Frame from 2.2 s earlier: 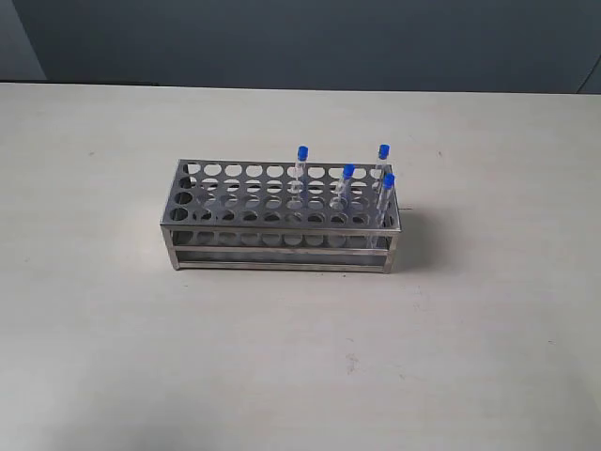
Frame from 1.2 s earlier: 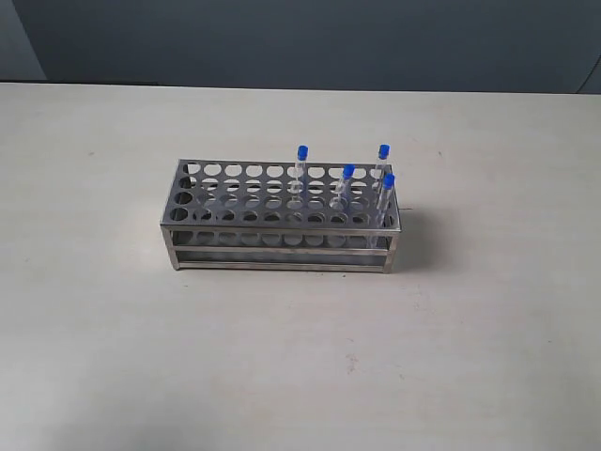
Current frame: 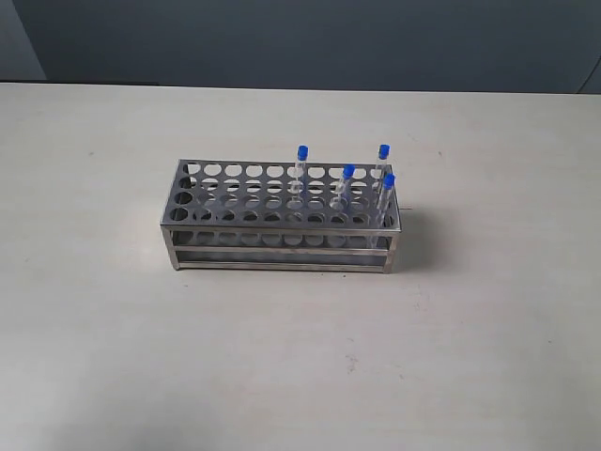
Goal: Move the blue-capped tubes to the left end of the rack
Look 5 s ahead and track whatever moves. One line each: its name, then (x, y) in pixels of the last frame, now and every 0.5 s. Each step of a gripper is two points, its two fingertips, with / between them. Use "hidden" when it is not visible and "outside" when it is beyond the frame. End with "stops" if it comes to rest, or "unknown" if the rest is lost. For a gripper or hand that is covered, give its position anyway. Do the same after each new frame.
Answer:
blue-capped clear tube: (381, 211) (381, 211) (381, 211) (381, 211) (381, 211) (382, 204) (385, 166) (306, 143) (198, 146) (195, 176) (195, 183)
robot's right gripper: outside outside (404, 165)/(430, 151) (375, 165)/(402, 156) (371, 182)/(395, 175) (374, 186)/(384, 183) (378, 128)/(389, 124) (278, 65)/(289, 58) (168, 114)/(176, 106) (168, 142)/(175, 135) (165, 153)/(173, 146)

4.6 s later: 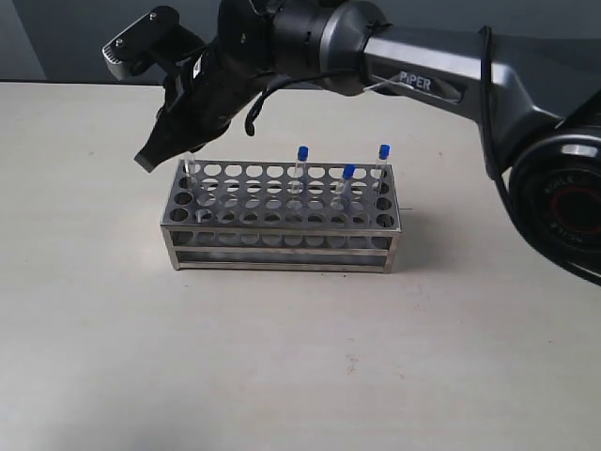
blue-capped clear tube: (341, 195) (341, 195) (341, 195) (341, 195) (341, 195) (341, 195) (341, 195) (326, 168) (312, 142) (298, 116) (261, 132)
robot's right gripper: (167, 149)/(175, 142) (164, 153)/(172, 146) (157, 156)/(173, 143) (154, 148)/(177, 129) (277, 144)/(298, 123) (351, 150)/(377, 135) (329, 159)/(354, 148) (332, 175)/(344, 170) (338, 130)/(349, 125) (291, 89)/(302, 82) (187, 111)/(197, 104)

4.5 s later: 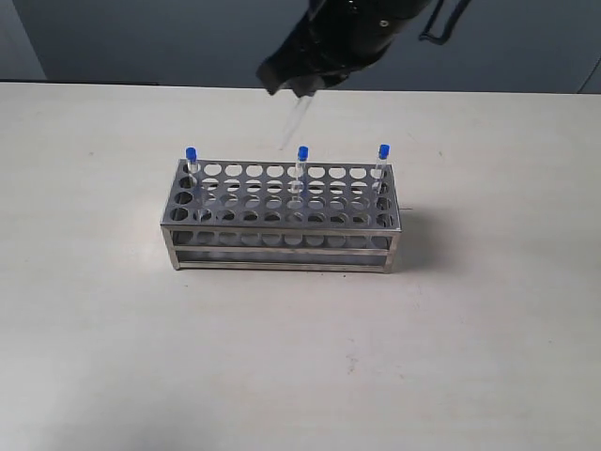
blue-capped clear tube: (298, 116) (261, 132) (224, 148) (187, 164) (188, 173) (189, 181) (190, 190) (188, 194) stops
robot's right gripper: (291, 89)/(302, 82) (187, 111)/(197, 104) (179, 137)/(189, 129) (177, 142)/(187, 135) (167, 125)/(177, 118) (174, 134)/(183, 127) (173, 170)/(181, 163) (171, 177)/(179, 169) (157, 180)/(180, 162) (225, 127)/(248, 110) (266, 133)/(290, 123)

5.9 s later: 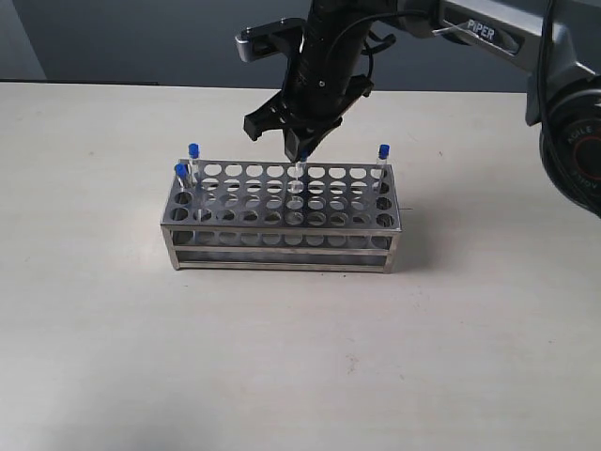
blue-capped clear tube: (299, 179) (295, 137) (233, 134) (193, 165) (190, 177) (185, 181) (187, 199) (190, 207) stops
robot's right gripper: (288, 163)/(297, 159) (285, 110)/(295, 106) (230, 89)/(242, 85) (171, 153)/(181, 144) (168, 150)/(178, 142) (166, 162)/(175, 154) (166, 184)/(174, 175) (159, 191)/(168, 183) (148, 195)/(174, 172) (198, 151)/(225, 129) (321, 101)/(347, 87)

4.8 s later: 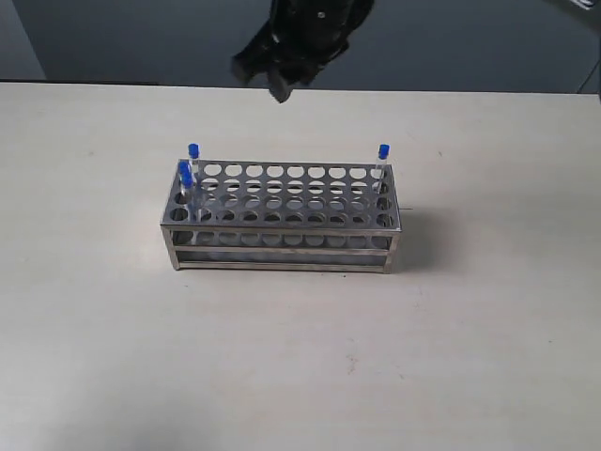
blue-capped clear tube: (377, 178) (377, 178) (377, 178) (377, 178) (376, 178) (378, 144) (303, 130) (200, 173) (185, 198) (184, 216) (184, 222)
robot's right gripper: (271, 101)/(297, 86) (356, 137)/(382, 124) (360, 147)/(385, 135) (361, 171)/(385, 159) (368, 167)/(377, 163) (374, 119)/(384, 115) (322, 80)/(332, 75) (179, 139)/(188, 132) (178, 184)/(187, 178) (166, 204)/(175, 198) (154, 220)/(176, 205)

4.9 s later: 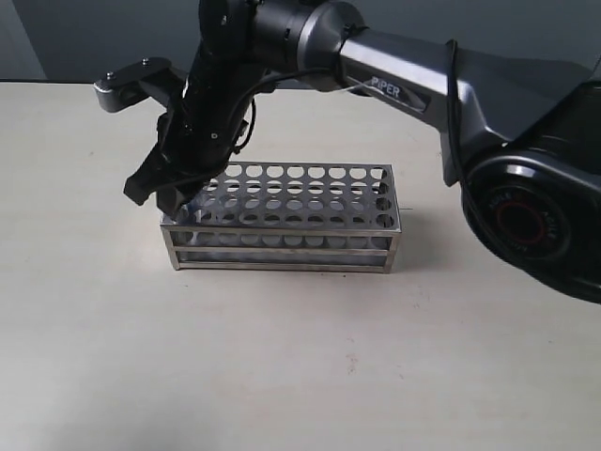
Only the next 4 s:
robot's right gripper: (158, 214)/(175, 202) (152, 213)/(176, 197) (160, 173)/(185, 156) (188, 14)/outside outside outside outside outside outside

